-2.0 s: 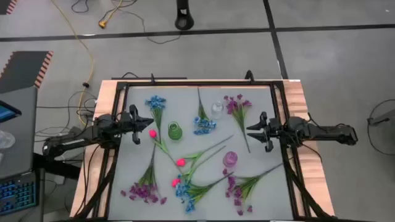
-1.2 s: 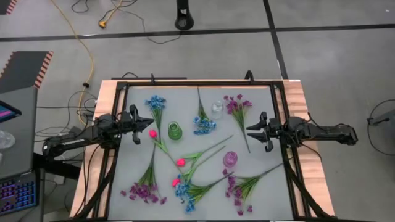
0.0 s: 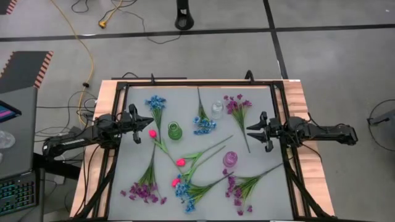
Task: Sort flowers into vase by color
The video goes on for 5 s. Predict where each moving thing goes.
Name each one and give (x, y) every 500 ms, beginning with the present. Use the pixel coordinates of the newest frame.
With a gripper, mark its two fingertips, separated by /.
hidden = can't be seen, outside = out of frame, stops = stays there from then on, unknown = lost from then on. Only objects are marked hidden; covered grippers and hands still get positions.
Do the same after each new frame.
blue flower bunch: (157, 111) (157, 111) (157, 111) (157, 111) (157, 111) (157, 111) (160, 111) (164, 105) (167, 100) (165, 90) (166, 87)
robot's left gripper: (154, 120)/(154, 120) (149, 107)/(152, 112) (148, 108)/(153, 111) (152, 111)/(158, 112) (153, 113)/(160, 114) (155, 115)/(162, 115) (159, 113)/(163, 113) (163, 110)/(163, 110) (169, 103)/(169, 103) (163, 87)/(163, 87) (166, 91)/(166, 91)

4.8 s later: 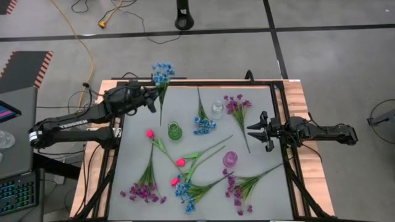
blue flower bunch: (162, 83) (171, 92) (174, 100) (168, 107) (173, 111) stops
robot's left gripper: (163, 88)/(163, 88) (173, 96)/(173, 96) (173, 104)/(173, 104) (170, 110)/(170, 110) (173, 114)/(173, 114) (172, 112)/(174, 117) (169, 110)/(172, 118) (166, 114)/(168, 122) stops
robot's right gripper: (247, 133)/(246, 128) (247, 133)/(246, 128) (247, 133)/(246, 128) (247, 133)/(246, 128) (248, 132)/(247, 126) (250, 130)/(249, 124) (251, 127)/(250, 122) (235, 118)/(236, 113) (222, 104)/(225, 100) (212, 93)/(216, 90) (203, 91)/(207, 89)

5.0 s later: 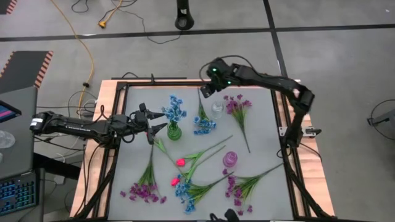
blue flower bunch: (203, 118) (203, 118) (203, 118) (203, 118) (203, 119) (203, 121) (205, 121) (206, 119) (202, 113) (201, 101) (203, 89)
robot's right gripper: (203, 91)/(207, 89) (200, 99)/(204, 97) (200, 105)/(204, 102) (199, 108)/(203, 106) (201, 110)/(205, 108) (201, 116)/(205, 113) (203, 114)/(203, 113) (202, 114)/(203, 114) (196, 106)/(196, 106) (193, 93)/(194, 93) (198, 80)/(198, 80)

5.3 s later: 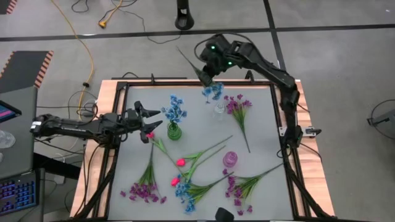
blue flower bunch: (206, 81) (209, 81) (205, 90) (198, 101) (194, 107) (191, 112) (189, 117) (188, 120) (185, 123) (180, 122) (179, 121)
robot's left gripper: (160, 112)/(162, 121) (159, 114)/(159, 122) (153, 110)/(152, 116) (151, 111)/(146, 117) (162, 116)/(157, 120) (179, 121)/(175, 121) (185, 118)/(181, 118) (186, 120)/(182, 120) (186, 122)/(182, 121) (186, 123)/(183, 123) (185, 123)/(184, 123)
robot's right gripper: (201, 75)/(201, 74) (201, 81)/(201, 80) (199, 90)/(198, 89) (192, 115)/(191, 114) (188, 128)/(187, 128) (188, 128)/(187, 128) (188, 131)/(187, 131) (186, 132)/(185, 132) (184, 134)/(183, 134) (179, 135)/(178, 134) (179, 135)/(178, 135)

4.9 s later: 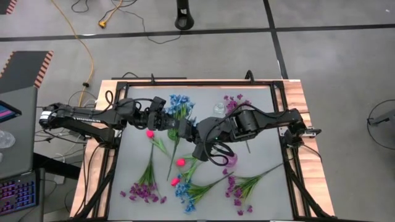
blue flower bunch: (180, 121) (178, 121) (178, 115) (168, 103) (153, 86) (147, 91) (144, 102) (147, 107) (153, 109) (158, 112) (161, 114)
robot's left gripper: (185, 123)/(184, 123) (185, 123)/(185, 123) (184, 119)/(184, 119) (175, 102)/(175, 102) (158, 89)/(158, 90) (152, 93)/(152, 93) (151, 103)/(151, 103) (156, 108)/(156, 108) (164, 110)/(164, 110) (166, 113)/(166, 113) (167, 114)/(167, 115)
robot's right gripper: (179, 135)/(178, 135) (179, 136)/(176, 133) (181, 132)/(177, 125) (193, 123)/(191, 115) (208, 108)/(207, 99) (215, 97)/(215, 90) (227, 97)/(229, 91) (235, 105)/(238, 100) stops

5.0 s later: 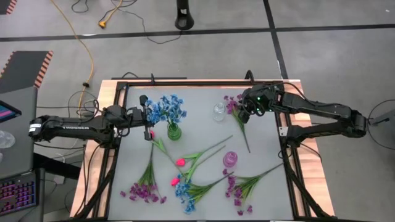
purple flower bunch: (239, 114) (239, 114) (239, 114) (239, 114) (239, 114) (239, 114) (238, 114) (237, 115) (237, 112) (240, 106) (243, 102)
robot's left gripper: (167, 114)/(167, 115) (167, 113)/(168, 121) (161, 113)/(162, 123) (157, 116)/(158, 125) stops
robot's right gripper: (235, 107)/(239, 102) (236, 107)/(239, 102) (236, 108)/(239, 103) (241, 105)/(245, 102) (245, 112)/(250, 110) (240, 118)/(245, 115) (238, 120)/(243, 118) (238, 122)/(242, 120) (240, 120)/(240, 120) (242, 116)/(242, 116) (243, 103)/(244, 103)

